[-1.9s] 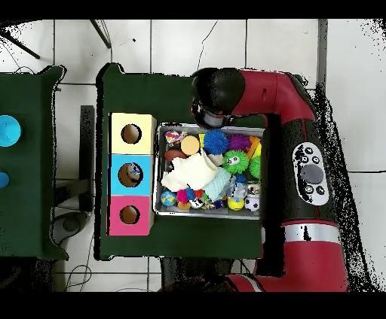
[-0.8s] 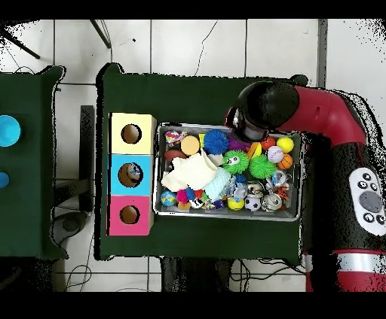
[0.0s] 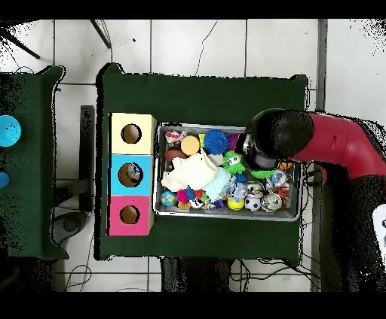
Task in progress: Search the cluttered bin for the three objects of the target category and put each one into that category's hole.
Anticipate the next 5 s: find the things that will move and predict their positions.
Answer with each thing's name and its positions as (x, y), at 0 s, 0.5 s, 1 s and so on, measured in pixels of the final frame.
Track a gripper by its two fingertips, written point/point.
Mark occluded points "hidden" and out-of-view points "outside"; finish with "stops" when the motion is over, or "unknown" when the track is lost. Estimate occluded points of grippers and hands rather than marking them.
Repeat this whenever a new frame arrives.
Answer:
gripper: (248, 150)/(261, 154) (243, 151)/(256, 155) (238, 156)/(251, 159) (239, 156)/(252, 159) (237, 156)/(249, 158) (232, 159)/(244, 161) (229, 162)/(241, 164) (243, 163)/(255, 166) (275, 178)/(288, 183) (258, 197)/(271, 201) (243, 205)/(256, 209)

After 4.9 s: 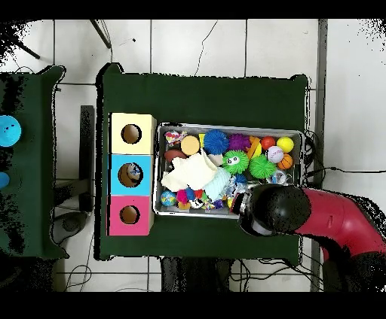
gripper: (244, 205)/(257, 209) (239, 202)/(252, 206) (234, 198)/(246, 201) (235, 200)/(247, 204) (230, 198)/(241, 201) (235, 182)/(247, 185) (249, 175)/(261, 179) (250, 176)/(263, 181) (250, 184)/(262, 188) (243, 189)/(254, 194) (238, 186)/(249, 190)

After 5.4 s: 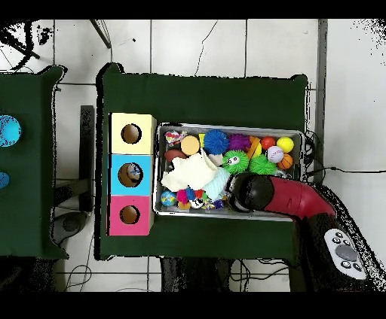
gripper: (237, 185)/(248, 189) (231, 189)/(241, 192) (236, 181)/(246, 185) (239, 180)/(249, 184) (239, 179)/(249, 183) (240, 179)/(247, 182) (239, 179)/(245, 181) (241, 181)/(248, 183) (242, 178)/(249, 181) (240, 174)/(248, 177) (244, 170)/(252, 173)

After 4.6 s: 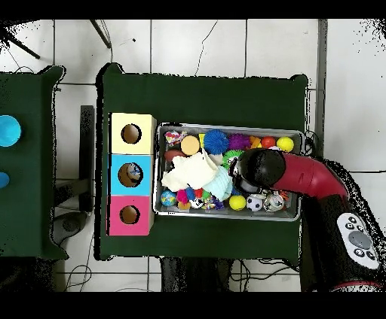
gripper: (241, 173)/(248, 175) (244, 169)/(253, 172) (244, 164)/(253, 167) (233, 170)/(242, 173) (221, 175)/(230, 177) (216, 174)/(225, 176) (193, 180)/(202, 182) (177, 183)/(187, 185) (185, 184)/(194, 187) (179, 188)/(189, 191) (171, 191)/(180, 193)

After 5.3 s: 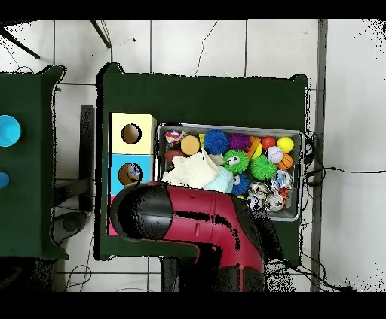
clear plastic-wrapped toy: hidden hidden (129, 205) (141, 196) (148, 197) (140, 198) (131, 205) (110, 220) hidden hidden hidden
gripper: (169, 192)/(179, 195) (164, 197)/(174, 200) (127, 206)/(136, 210) (149, 190)/(157, 195) (151, 194)/(158, 199) (146, 195)/(154, 200) (133, 201)/(141, 206) (111, 217)/(119, 222) (113, 217)/(120, 223) (124, 209)/(131, 216) (115, 216)/(121, 222)

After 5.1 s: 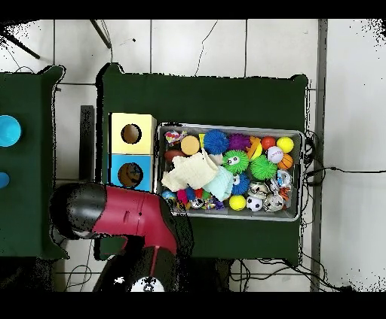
clear plastic-wrapped toy: hidden (98, 211) (94, 201) (107, 191) (141, 176) (141, 176) hidden hidden hidden (124, 190) (125, 191)
gripper: (112, 215)/(118, 222) (103, 199)/(110, 205) (100, 186)/(107, 193) (112, 182)/(119, 188) (142, 165)/(148, 172) (143, 167)/(149, 174) (125, 174)/(132, 180) (109, 183)/(116, 189) (125, 179)/(131, 185) (128, 180)/(134, 187) (127, 184)/(133, 190)

